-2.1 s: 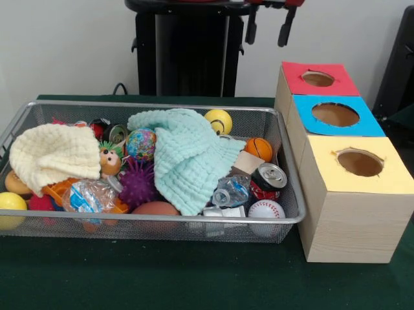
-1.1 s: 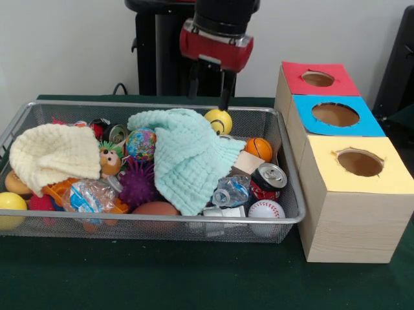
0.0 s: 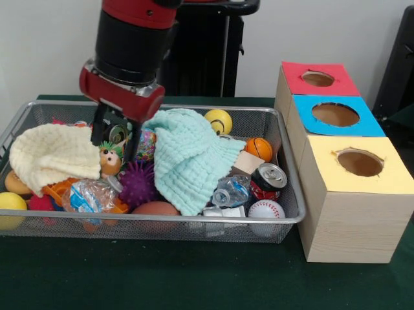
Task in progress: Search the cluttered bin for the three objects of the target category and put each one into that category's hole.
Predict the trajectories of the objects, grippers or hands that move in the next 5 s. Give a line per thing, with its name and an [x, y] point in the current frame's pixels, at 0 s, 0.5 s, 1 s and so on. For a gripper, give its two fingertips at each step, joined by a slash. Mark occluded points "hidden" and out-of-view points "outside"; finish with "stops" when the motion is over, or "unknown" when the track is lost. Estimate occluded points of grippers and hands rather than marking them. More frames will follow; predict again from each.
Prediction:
multicoloured patterned ball: [142, 145] [142, 145] [142, 145] [142, 145] [142, 145] [143, 145] [149, 146] [148, 151] [144, 149] [149, 145] [154, 143]
gripper: [113, 155]/[89, 142] [102, 127]/[81, 114] [109, 120]/[91, 107] [108, 127]/[91, 114] [99, 138]/[84, 125] [114, 144]/[99, 132] [125, 150]/[110, 138] [122, 171]/[109, 159] [121, 171]/[107, 159] [126, 164]/[112, 152] [136, 160]/[120, 148]

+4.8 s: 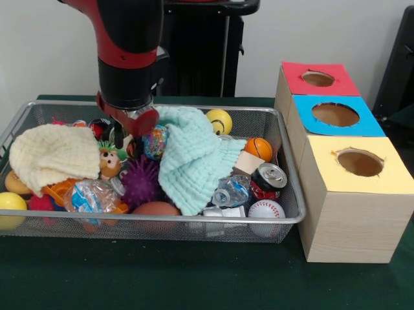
small brown plush bear: [105, 162] [105, 162] [105, 163] [101, 152] [101, 148] [101, 148] [101, 147] [101, 148] [103, 153] [102, 157] [101, 159]
multicoloured patterned ball: [156, 142] [151, 145] [144, 147] stops
gripper: [131, 161]/[116, 149] [135, 162]/[119, 150] [125, 175]/[108, 162] [108, 168]/[93, 154] [108, 129]/[94, 115] [98, 130]/[84, 116] [97, 133]/[84, 119] [103, 135]/[91, 120] [109, 145]/[98, 131] [110, 154]/[99, 141] [111, 161]/[100, 147]

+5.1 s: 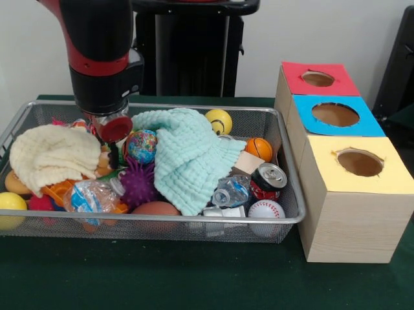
small brown plush bear: [100, 160] [93, 162] [85, 167] [93, 159] [116, 131] [147, 89] [172, 60] [197, 54] [209, 59] [238, 39] [238, 59]
cream cloth: [54, 156] [51, 158] [48, 161] [51, 160] [65, 150] [93, 129] [119, 108] [134, 110] [133, 121] [130, 131] [129, 132]
crushed clear plastic bottle: [93, 199] [92, 199] [95, 199] [101, 200] [106, 201] [107, 201] [110, 202] stops
gripper: [109, 164]/[98, 150] [101, 174]/[90, 160] [89, 179]/[87, 176] [96, 170]/[93, 168] [125, 130]/[121, 128] [154, 87]/[150, 85] [181, 58]/[178, 57] [200, 58]/[197, 57] [221, 57]/[218, 56] [249, 37]/[246, 36] [254, 50]/[251, 48]

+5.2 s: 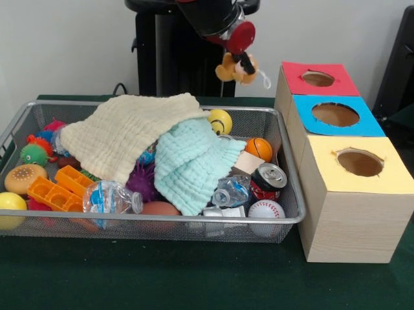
small brown plush bear: [237, 68] [233, 68] [284, 8] [318, 5] [351, 24] [342, 43] [331, 45] [333, 47] [334, 53] [329, 58] [329, 58]
gripper: [246, 69]/[243, 68] [241, 70]/[238, 69] [290, 5]/[287, 4] outside [359, 23]/[356, 22] [351, 40]/[348, 38] [337, 44]/[335, 42] [340, 44]/[338, 42] [341, 52]/[339, 50] [337, 57]/[335, 55] [336, 57]/[334, 55]

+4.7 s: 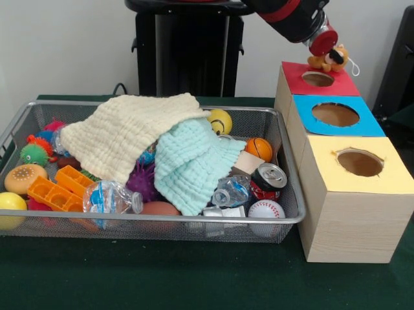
small brown plush bear: [328, 59] [329, 57] [334, 56] [338, 59] [339, 64] [335, 68] [334, 68] [332, 68] [331, 71] [329, 74] [328, 73]
gripper: [336, 57]/[334, 55] [337, 56]/[335, 54] [341, 55]/[339, 53] [345, 55]/[343, 53] [346, 63]/[344, 62] [343, 68]/[340, 66] [343, 66]/[339, 65] [340, 64]/[337, 63] [338, 68]/[334, 67] [347, 73]/[329, 68] [344, 71]/[326, 66]

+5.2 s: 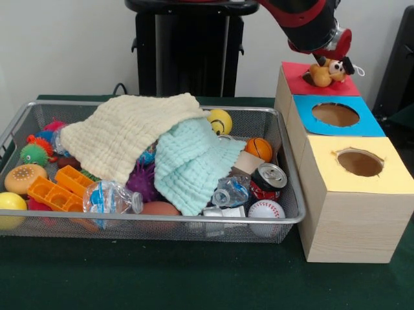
gripper: [344, 71]/[325, 67] [345, 72]/[326, 69] [342, 69]/[321, 67] [340, 65]/[318, 64] [336, 65]/[314, 64] [331, 65]/[309, 64] [330, 55]/[312, 54] [313, 50]/[313, 50] [309, 47]/[309, 47] [314, 47]/[314, 47] [308, 62]/[308, 62]

